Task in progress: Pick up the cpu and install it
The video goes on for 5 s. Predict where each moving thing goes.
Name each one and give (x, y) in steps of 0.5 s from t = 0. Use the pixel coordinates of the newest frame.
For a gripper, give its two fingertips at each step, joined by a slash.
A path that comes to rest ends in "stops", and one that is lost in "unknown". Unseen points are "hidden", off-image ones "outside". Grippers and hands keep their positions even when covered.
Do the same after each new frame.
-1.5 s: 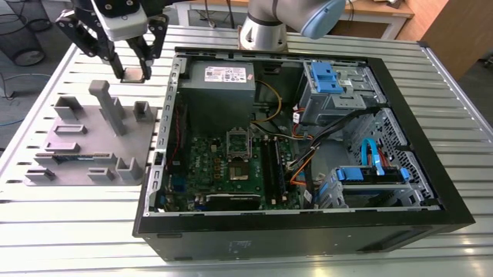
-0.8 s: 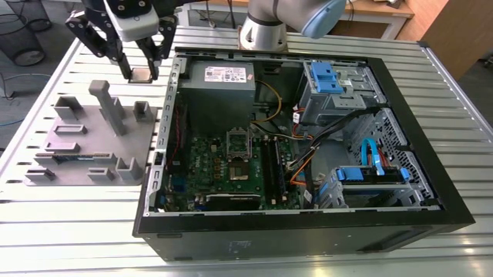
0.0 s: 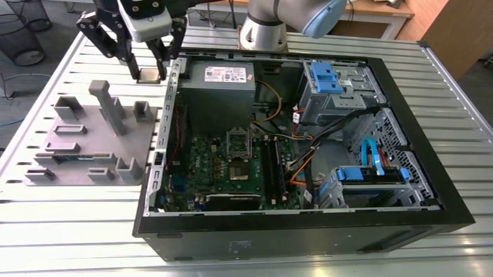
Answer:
square silver CPU chip: (149, 75) (150, 75) (151, 75) (152, 75) (159, 75) (166, 76) (174, 76) (183, 76) (186, 76) (190, 77) (193, 77)
gripper: (164, 79)/(141, 79) (164, 79)/(141, 79) (164, 79)/(141, 79) (166, 79)/(143, 79) (173, 79)/(150, 79) (182, 79)/(158, 79) (190, 80)/(167, 80) (197, 80)/(174, 80) (204, 80)/(181, 80) (207, 80)/(185, 80) (208, 80)/(185, 80)

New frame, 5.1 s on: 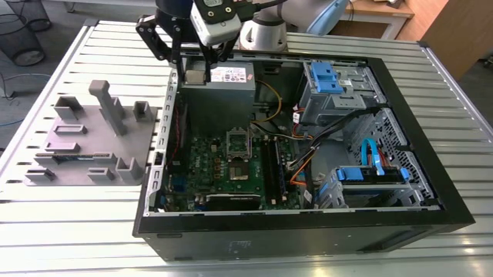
square silver CPU chip: (194, 77) (201, 77) (208, 78) (216, 78) (223, 78) (235, 80) (245, 80) (246, 81) (246, 84) (246, 88) (246, 92)
gripper: (208, 80)/(185, 80) (208, 80)/(185, 80) (213, 80)/(190, 80) (225, 81)/(202, 81) (237, 81)/(215, 81) (249, 81)/(227, 81) (258, 82)/(236, 82) (258, 82)/(236, 82) (258, 86)/(236, 86) (259, 91)/(236, 91) (259, 96)/(236, 96)

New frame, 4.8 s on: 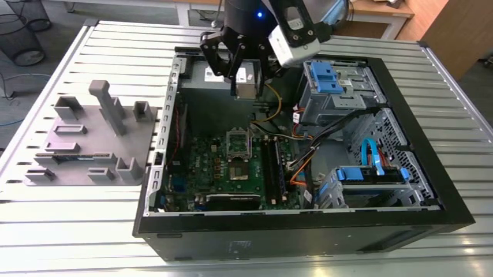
square silver CPU chip: (246, 91) (246, 93) (246, 96) (246, 99) (246, 104) (245, 110) (245, 115) (244, 118) stops
gripper: (259, 94)/(236, 94) (259, 98)/(236, 98) (259, 99)/(236, 99) (259, 100)/(236, 100) (258, 106)/(236, 106) (258, 113)/(236, 113) (258, 118)/(236, 118) (257, 121)/(236, 121) stops

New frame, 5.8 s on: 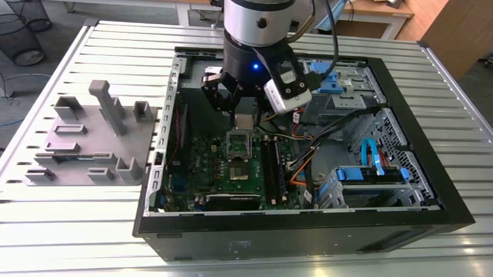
square silver CPU chip: (243, 122) (243, 123) (243, 123) (243, 123) (243, 123) (243, 125) (243, 128) (242, 131) stops
gripper: (257, 123)/(236, 124) (257, 125)/(236, 125) (257, 125)/(236, 126) (257, 125)/(236, 126) (257, 125)/(236, 126) (256, 127)/(235, 128) (256, 131)/(235, 131) (256, 134)/(235, 134) stops

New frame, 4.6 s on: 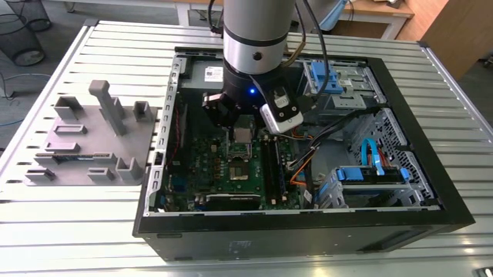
square silver CPU chip: (242, 135) (242, 135) (242, 136) (242, 140) (242, 145) (242, 149) (242, 152) (241, 156) (241, 159) (240, 162) (240, 163)
gripper: (255, 137)/(235, 137) (255, 137)/(235, 137) (255, 138)/(235, 139) (255, 142)/(235, 142) (255, 147)/(235, 147) (255, 151)/(235, 151) (255, 154)/(235, 154) (255, 158)/(235, 158) (255, 161)/(235, 161) (254, 164)/(235, 164) (254, 166)/(235, 167)

